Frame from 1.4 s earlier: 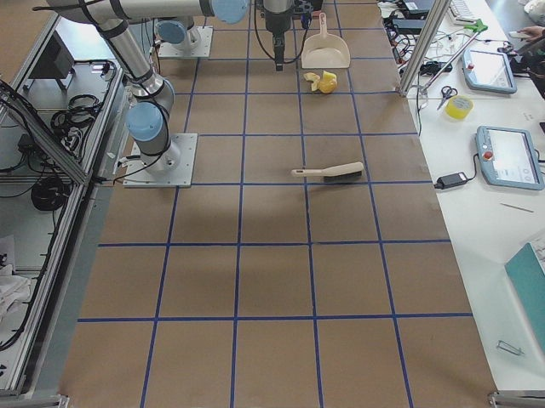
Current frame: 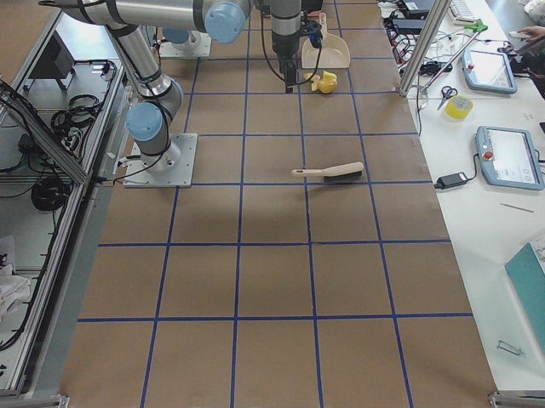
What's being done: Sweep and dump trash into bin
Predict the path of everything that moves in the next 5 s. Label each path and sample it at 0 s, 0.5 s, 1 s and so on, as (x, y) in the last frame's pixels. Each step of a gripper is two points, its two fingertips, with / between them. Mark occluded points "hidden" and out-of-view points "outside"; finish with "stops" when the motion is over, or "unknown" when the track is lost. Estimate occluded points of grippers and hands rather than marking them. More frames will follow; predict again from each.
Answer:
beige hand brush with black bristles: (330, 172) (330, 172) (330, 172) (330, 172) (330, 172) (330, 172) (330, 172) (331, 171) (332, 168) (333, 165) (331, 151)
robot's left gripper: outside outside/(293, 7) (309, 6)/(299, 13) (321, 13)/(305, 18) (330, 20)/(313, 23) (332, 25)/(316, 27) (331, 27)/(317, 29) (326, 30)/(320, 31) stops
robot's right gripper: (284, 74)/(289, 92) (294, 112)/(303, 132) (305, 142)/(315, 162) (303, 159)/(313, 179) (300, 166)/(309, 184) (302, 168)/(310, 185) (304, 169)/(311, 185) (306, 168)/(312, 183) (308, 173)/(310, 179) (309, 171)/(311, 176) (313, 141)/(313, 146)

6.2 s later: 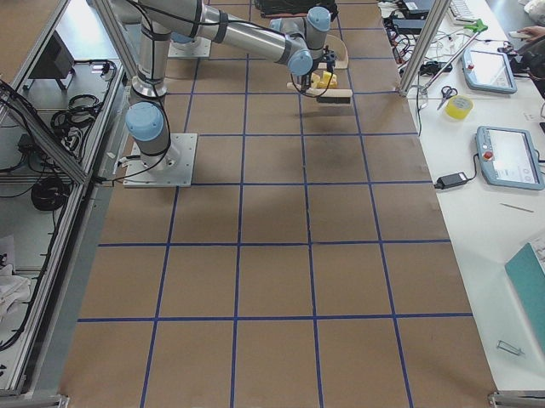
beige hand brush with black bristles: (323, 94) (321, 84) (319, 74) (316, 62) (313, 54) (314, 54) (311, 57) (302, 62) (297, 64) (303, 57) (308, 49)
yellow sponge piece: (329, 77) (328, 67) (327, 57) (322, 50) (315, 49) (312, 51) stops
round orange-yellow food piece: (326, 85) (328, 75) (330, 66) (330, 55) (329, 48) stops
pale curved bread piece: (313, 80) (312, 77) (312, 74) (311, 73) (311, 72) (311, 72) (311, 72) (311, 72) (312, 71) (317, 67) (323, 64)
robot's right gripper: (303, 87)/(303, 92) (299, 82)/(299, 86) (299, 70)/(299, 74) (296, 55)/(296, 59) (295, 47)/(294, 51) (297, 42)/(297, 46) (287, 52)/(286, 55) (280, 57)/(277, 60) (279, 52)/(276, 56) (285, 47)/(283, 51) (294, 34)/(292, 39)

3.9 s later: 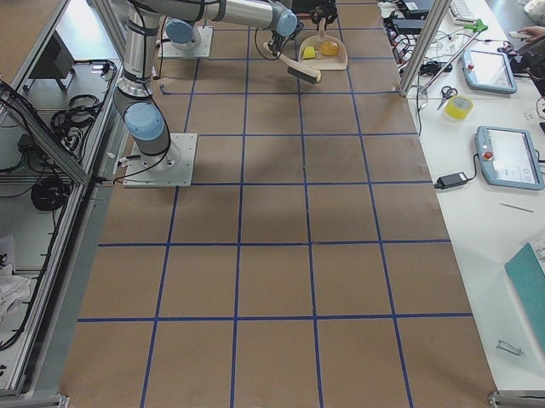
beige hand brush with black bristles: (295, 65) (301, 58) (307, 51) (313, 44) (318, 60) (325, 86) (332, 117) (333, 141) (333, 159) (335, 166) (336, 171)
beige dustpan: (323, 49) (323, 49) (323, 49) (323, 49) (325, 44) (322, 21) hidden hidden hidden hidden hidden
pale curved bread piece: (311, 72) (316, 68) (321, 64) (327, 61) (329, 55) hidden hidden hidden hidden hidden hidden
robot's left gripper: (324, 32)/(318, 32) (325, 33)/(319, 33) (325, 33)/(319, 33) (325, 32)/(319, 32) (325, 29)/(319, 29) (319, 13)/(313, 13) outside outside outside outside outside
robot's right gripper: (278, 53)/(275, 56) (283, 50)/(281, 54) (293, 37)/(291, 41) (292, 31)/(290, 35) (298, 48)/(296, 51) (307, 74)/(305, 78) (310, 107)/(309, 112) (309, 138)/(309, 143) (311, 155)/(311, 160) (314, 165)/(315, 170) (314, 166)/(315, 171)

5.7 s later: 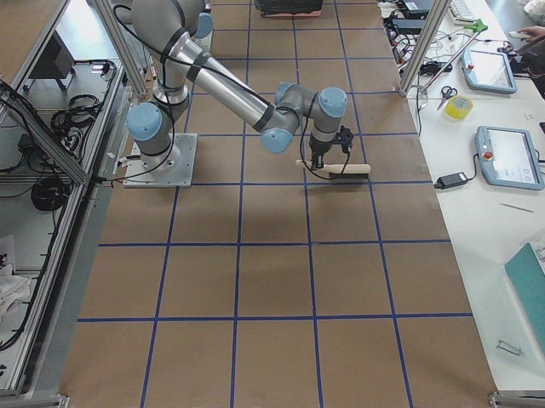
beige dustpan: hidden hidden hidden hidden hidden (322, 30) (323, 37) (324, 44) (325, 49) stops
robot's left gripper: outside outside outside outside outside (324, 15)/(318, 14) (327, 28)/(321, 27) (327, 31)/(321, 30) (330, 32)/(317, 31) (325, 15)/(311, 15) outside
robot's right gripper: (313, 164)/(314, 169) (312, 164)/(312, 170) (314, 159)/(314, 173) (317, 149)/(319, 169) (313, 129)/(314, 150) (303, 105)/(303, 125) (301, 92)/(302, 111) (297, 76)/(302, 94) (289, 65)/(297, 81) stops

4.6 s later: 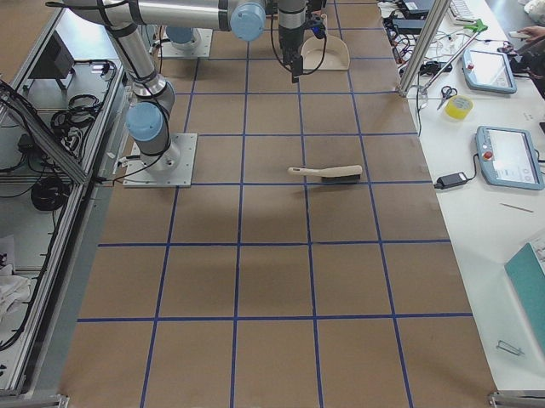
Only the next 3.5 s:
robot's left gripper: (323, 11)/(309, 11) outside outside outside outside stops

